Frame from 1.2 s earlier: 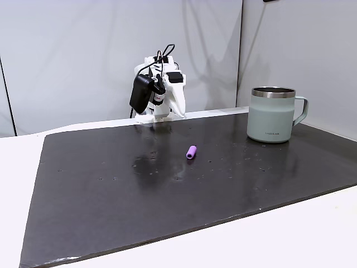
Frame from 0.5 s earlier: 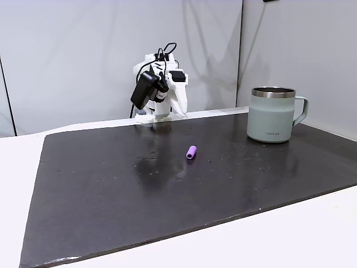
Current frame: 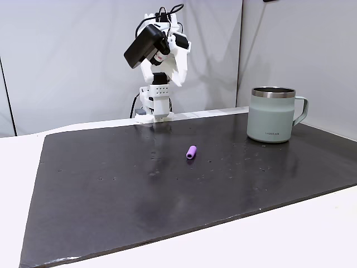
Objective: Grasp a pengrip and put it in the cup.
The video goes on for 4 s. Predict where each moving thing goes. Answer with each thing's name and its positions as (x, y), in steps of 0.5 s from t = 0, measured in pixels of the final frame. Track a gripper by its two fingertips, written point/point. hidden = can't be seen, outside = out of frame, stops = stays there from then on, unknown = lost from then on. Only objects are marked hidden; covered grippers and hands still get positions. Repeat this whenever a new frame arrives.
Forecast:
purple pen grip: (191, 152) (191, 152) (191, 152) (191, 152) (191, 152) (188, 152) (194, 123) (238, 79) (267, 68)
white robot gripper: (180, 86)/(184, 82) (177, 91)/(197, 85) (180, 121)/(201, 119) (177, 142)/(199, 141) (181, 152)/(198, 152) (183, 154)/(192, 153) (191, 125)/(199, 124) (234, 80)/(242, 78) (264, 69)/(270, 67)

